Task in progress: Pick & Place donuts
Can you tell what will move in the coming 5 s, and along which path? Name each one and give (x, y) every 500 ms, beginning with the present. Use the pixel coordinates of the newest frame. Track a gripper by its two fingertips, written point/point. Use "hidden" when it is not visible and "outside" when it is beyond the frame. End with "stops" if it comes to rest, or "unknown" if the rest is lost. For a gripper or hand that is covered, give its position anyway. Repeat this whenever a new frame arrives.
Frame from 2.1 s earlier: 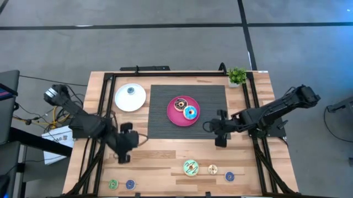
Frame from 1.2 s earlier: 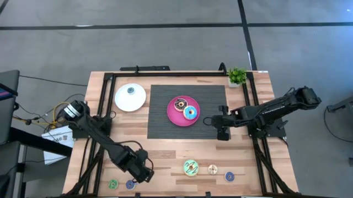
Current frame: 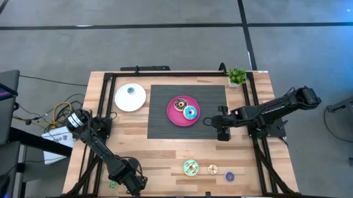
robot's left gripper: (126, 182)/(136, 185) (126, 185)/(136, 188) (126, 185)/(136, 187) (126, 185)/(136, 187) (127, 185)/(135, 187) (128, 183)/(136, 185) (133, 176)/(141, 179) (142, 151)/(148, 155) (149, 107)/(154, 111) (137, 88)/(143, 92) (136, 92)/(142, 96)
robot's right gripper: (214, 125)/(214, 125) (214, 125)/(214, 125) (214, 125)/(214, 125) (214, 125)/(214, 125) (214, 125)/(214, 125) (214, 125)/(214, 125) (212, 125)/(212, 125) (208, 125)/(208, 125) (203, 123)/(203, 123) (203, 116)/(203, 116) (202, 112)/(202, 112)

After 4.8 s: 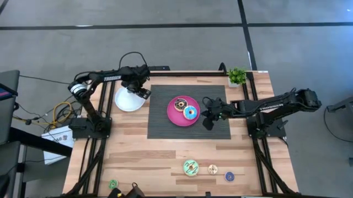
robot's left gripper: (136, 92)/(142, 95) (136, 91)/(141, 94) (136, 92)/(142, 95) (136, 91)/(141, 95) (133, 90)/(142, 95) (132, 86)/(142, 92) (140, 89)/(151, 96) (150, 116)/(160, 125) (152, 133)/(159, 145) (146, 141)/(150, 155) (140, 143)/(141, 157)
robot's right gripper: (202, 114)/(202, 114) (202, 111)/(202, 111) (202, 111)/(202, 111) (202, 112)/(202, 112) (202, 112)/(202, 112) (202, 112)/(202, 112) (202, 112)/(202, 112) (200, 112)/(200, 112) (199, 125)/(199, 125) (214, 140)/(214, 140) (226, 164)/(226, 164)

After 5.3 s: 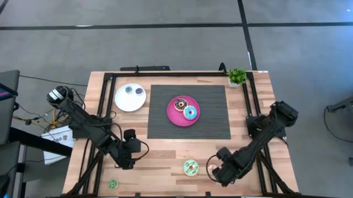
robot's left gripper: (141, 145)/(140, 159) (143, 144)/(141, 158) (144, 145)/(143, 159) (144, 145)/(143, 159) (144, 146)/(143, 160) (139, 143)/(138, 157) (132, 135)/(130, 149) (128, 137)/(127, 151) stops
robot's right gripper: (229, 169)/(229, 168) (229, 176)/(238, 171) (225, 180)/(236, 172) (224, 181)/(233, 174) (225, 180)/(232, 175) (223, 176)/(229, 172) (186, 153)/(190, 150) (152, 131)/(155, 127) (154, 130)/(158, 126) (156, 131)/(162, 125) (160, 132)/(166, 125)

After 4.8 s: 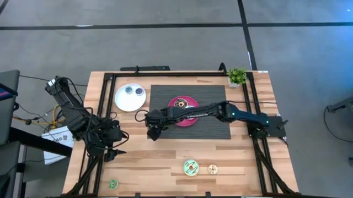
robot's left gripper: (128, 138)/(126, 152) (128, 137)/(128, 151) (129, 135)/(129, 149) (130, 132)/(131, 145) (132, 130)/(133, 143) stops
robot's right gripper: (156, 131)/(163, 124) (176, 143)/(181, 133) (196, 155)/(200, 147) (210, 161)/(216, 154) (210, 170)/(219, 161) (209, 174)/(217, 166) (209, 175)/(217, 167) (210, 173)/(218, 165) (210, 173)/(217, 166) (211, 172)/(216, 167) (212, 170)/(216, 165)

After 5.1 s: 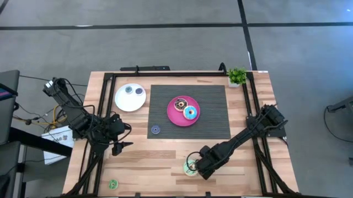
robot's left gripper: (132, 129)/(133, 143) (132, 129)/(133, 143) (131, 131)/(132, 145) (131, 131)/(133, 145) (131, 131)/(133, 145) (132, 132)/(133, 145) (137, 137)/(138, 150) (141, 127)/(144, 140) (144, 129)/(148, 140) (134, 133)/(136, 146) (128, 134)/(127, 149)
robot's right gripper: (211, 169)/(216, 164) (184, 153)/(188, 149) (161, 146)/(164, 142) (163, 142)/(166, 137) (162, 143)/(167, 135) (165, 137)/(169, 128) (186, 144)/(187, 134) (208, 143)/(213, 135) (199, 151)/(198, 142) (190, 159)/(188, 148) (191, 168)/(190, 157)

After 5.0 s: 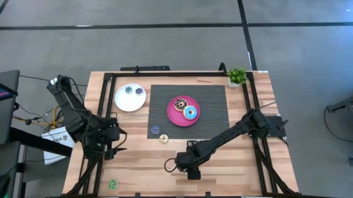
large mint green donut: (191, 167) (184, 155) (177, 142) (174, 129) (176, 115) stops
robot's left gripper: (128, 134)/(127, 149) (127, 133)/(126, 148) (127, 134)/(126, 148) (127, 133)/(126, 148) (128, 126)/(130, 140) (128, 126)/(131, 140) (128, 127)/(130, 140) (127, 128)/(130, 141) (128, 129)/(129, 143) (130, 129)/(130, 143) (133, 122)/(136, 136)
robot's right gripper: (191, 168)/(190, 157) (192, 167)/(192, 157) (187, 160)/(188, 156) (173, 119)/(175, 118) (178, 115)/(179, 113) (177, 112)/(180, 108) (177, 113)/(181, 107) (177, 110)/(181, 104) (182, 109)/(183, 108) (201, 137)/(201, 136) (213, 125)/(213, 125)

